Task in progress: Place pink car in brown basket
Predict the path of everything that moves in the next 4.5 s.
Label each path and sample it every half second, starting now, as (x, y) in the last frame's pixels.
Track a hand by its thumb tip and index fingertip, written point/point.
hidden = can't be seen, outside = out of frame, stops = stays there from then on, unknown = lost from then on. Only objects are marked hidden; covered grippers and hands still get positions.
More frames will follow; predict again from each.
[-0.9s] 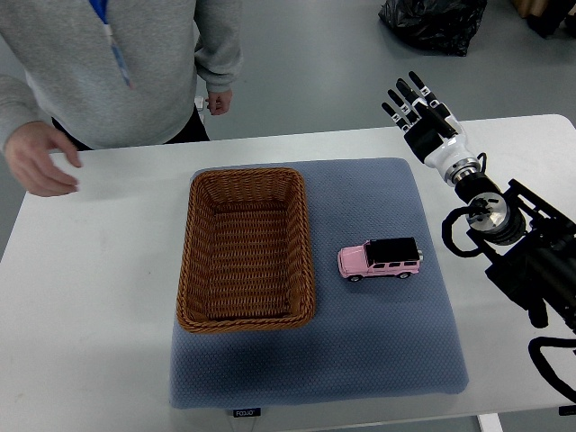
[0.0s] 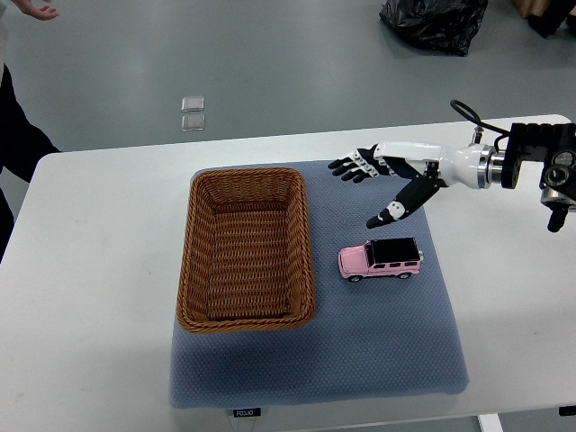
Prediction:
pink toy car: (380, 259) (380, 259) (380, 259) (383, 261) (342, 238) (302, 215) (267, 200) (256, 220) (246, 241) (239, 253)
black and white robot hand: (368, 224)/(333, 172) (384, 273)/(348, 220) (390, 277)/(360, 239) (387, 274)/(363, 244) (347, 250)/(325, 219) (307, 226)/(286, 194) (275, 205)/(256, 170) (275, 196)/(260, 153) (276, 187)/(263, 135) (302, 137)/(308, 76)

